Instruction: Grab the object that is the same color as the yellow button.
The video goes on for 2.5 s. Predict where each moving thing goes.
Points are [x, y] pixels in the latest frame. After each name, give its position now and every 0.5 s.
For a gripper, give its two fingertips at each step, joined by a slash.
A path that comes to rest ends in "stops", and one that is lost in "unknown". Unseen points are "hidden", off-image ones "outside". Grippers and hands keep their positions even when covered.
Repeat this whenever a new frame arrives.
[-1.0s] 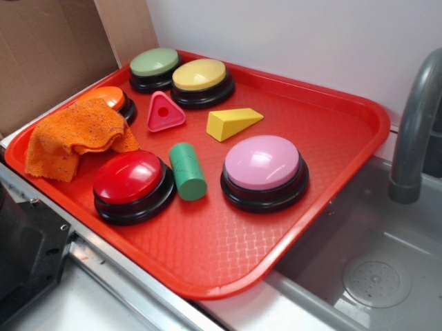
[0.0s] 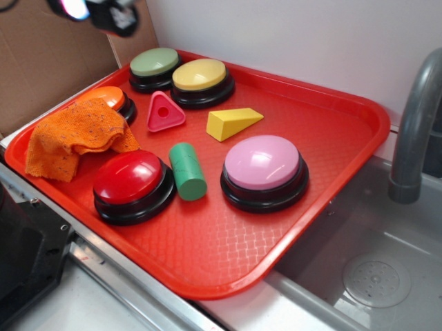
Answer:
yellow wedge block: [231, 122] [231, 122] [231, 122] [231, 122] [223, 111] [215, 100]
robot's right gripper: [79, 15]/[118, 25] [153, 59]/[192, 69] [198, 108]/[233, 123] [204, 124]/[239, 140] [201, 126]/[229, 137] [178, 92]/[208, 102]

